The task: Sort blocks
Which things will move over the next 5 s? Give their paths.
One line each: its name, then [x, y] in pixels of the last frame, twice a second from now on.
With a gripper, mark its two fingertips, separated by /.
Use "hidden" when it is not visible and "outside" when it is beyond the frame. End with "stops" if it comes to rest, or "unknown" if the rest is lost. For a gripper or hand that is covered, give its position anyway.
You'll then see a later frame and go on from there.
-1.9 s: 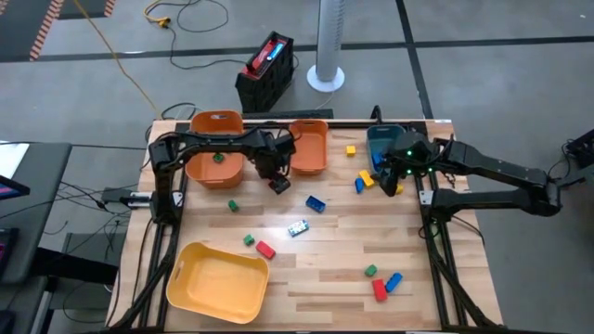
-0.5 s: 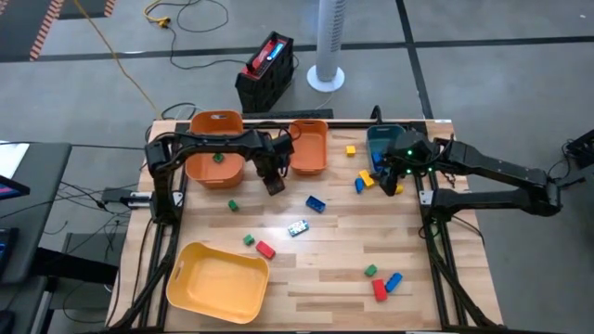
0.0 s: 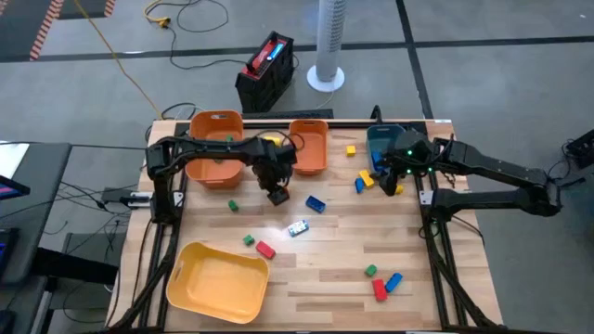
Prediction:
red block: hidden hidden hidden [278, 173] hidden hidden hidden [305, 167] stops
robot's left gripper: [273, 194]/[277, 202] [276, 192]/[284, 204] [280, 194]/[283, 199] [279, 184]/[282, 188] [288, 158]/[292, 160] [301, 145]/[305, 149] [300, 154]/[304, 159] [307, 146]/[311, 154] [268, 139]/[272, 146] [267, 163]/[266, 172] [273, 162]/[271, 172]
robot's right gripper: [369, 177]/[375, 166] [369, 177]/[375, 166] [369, 177]/[375, 165] [368, 176]/[374, 165] [357, 169]/[362, 157] [355, 160]/[361, 149] stops

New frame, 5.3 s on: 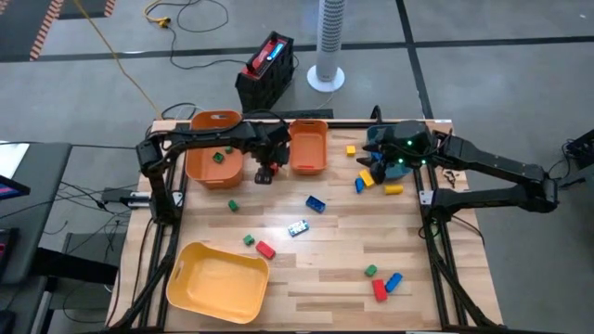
red rectangular block: [269, 167] [269, 167] hidden hidden [274, 174] [287, 166] [300, 159] [305, 157] [305, 157] [305, 157] hidden
robot's left gripper: [275, 157]/[273, 171] [272, 164]/[270, 177] [266, 173]/[265, 179] [266, 180]/[266, 186] [286, 169]/[287, 176] [310, 145]/[313, 149] [308, 150]/[312, 156] [303, 132]/[306, 140] [271, 134]/[274, 141] [272, 148]/[276, 154] [295, 196]/[295, 204]

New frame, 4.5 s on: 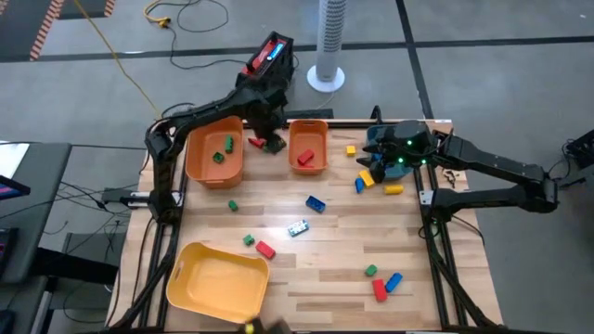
blue studded brick: [298, 228] [298, 228] [298, 228] [298, 228] [298, 228] hidden hidden hidden [324, 169] [330, 166] [333, 166]
robot's left gripper: [272, 148]/[276, 154] [295, 196]/[295, 204] [293, 206]/[292, 214] [294, 217]/[296, 226] [301, 213]/[309, 229] [298, 220]/[303, 236] [302, 226]/[305, 233] [314, 185]/[316, 193] [319, 167]/[322, 175] [330, 161]/[334, 169] [337, 161]/[340, 170]
robot's right gripper: [356, 161]/[363, 151] [359, 157]/[366, 147] [355, 152]/[364, 146] [350, 165]/[359, 159] [359, 168]/[364, 156] [369, 166]/[374, 152] [369, 166]/[374, 153] [350, 178]/[355, 169] [333, 173]/[340, 166] [329, 171]/[334, 166] [329, 169]/[333, 166]

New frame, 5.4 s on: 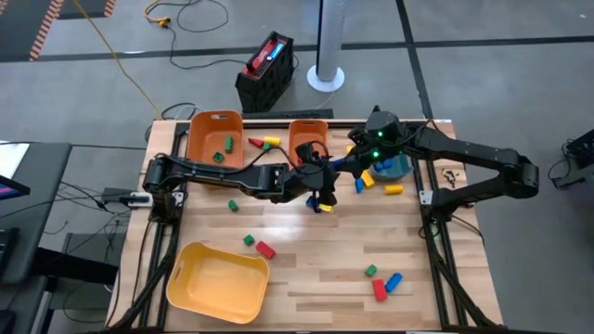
blue studded brick: [336, 165] [356, 162] hidden hidden hidden [382, 159] hidden hidden [382, 159] stops
robot's left gripper: [333, 155]/[340, 171] [306, 153]/[318, 170] [293, 170]/[302, 184] [297, 179]/[307, 192] [317, 179]/[325, 193] [306, 173]/[314, 187] [288, 171]/[296, 185] [284, 187]/[292, 201] [295, 191]/[300, 206] [287, 211]/[287, 226] [254, 221]/[253, 235]
robot's right gripper: [332, 169]/[334, 167] [353, 165]/[356, 163] [386, 157]/[389, 154] [385, 162]/[389, 159] [376, 169]/[383, 165] [377, 154]/[387, 147] [359, 167]/[366, 156] [352, 204]/[353, 189] [351, 217]/[352, 202] [345, 229]/[350, 217] [345, 232]/[351, 220]

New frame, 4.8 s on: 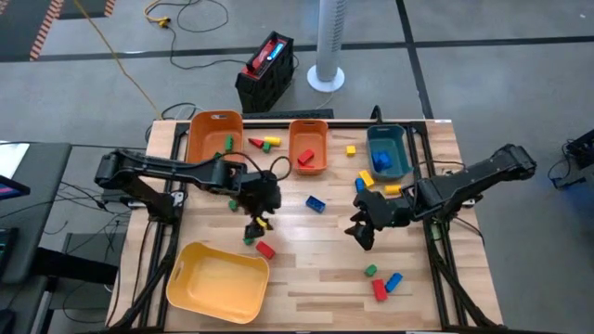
green cube: [249, 240] hidden hidden hidden hidden hidden hidden hidden hidden hidden [219, 174]
robot's left gripper: [273, 214]/[272, 229] [250, 228]/[250, 242] [247, 229]/[250, 242] [246, 229]/[252, 241] [247, 232]/[251, 245] [252, 231]/[254, 238] [257, 221]/[260, 229] [237, 166]/[244, 171] [212, 157]/[219, 161] [214, 153]/[223, 159] [239, 171]/[240, 183]
robot's right gripper: [345, 233]/[351, 221] [344, 229]/[350, 216] [346, 234]/[351, 220] [346, 234]/[350, 220] [345, 232]/[349, 219] [346, 225]/[351, 212] [346, 224]/[351, 211] [346, 224]/[350, 211] [344, 223]/[349, 210] [343, 222]/[348, 209] [343, 219]/[348, 205]

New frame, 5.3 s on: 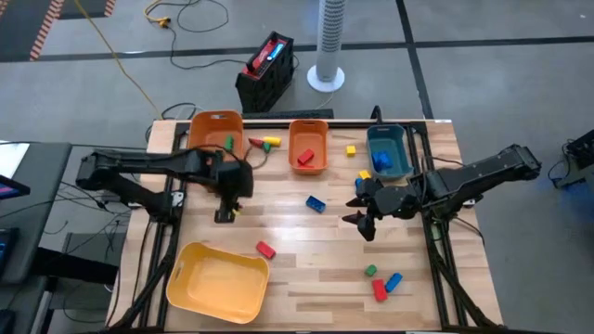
robot's left gripper: [243, 194]/[241, 207] [240, 197]/[234, 209] [236, 199]/[228, 208] [235, 203]/[227, 212] [233, 206]/[231, 210] [245, 157]/[248, 160] [220, 156]/[224, 158] [220, 149]/[230, 154] [253, 136]/[260, 142] [279, 152]/[285, 161] [284, 157]/[290, 165]
robot's right gripper: [343, 219]/[347, 205] [341, 219]/[346, 206] [340, 219]/[344, 206] [340, 219]/[344, 205] [340, 219]/[344, 205] [339, 216]/[343, 203] [338, 216]/[343, 203] [340, 219]/[345, 206] [341, 216]/[346, 203] [375, 252]/[378, 239] [387, 265]/[384, 249]

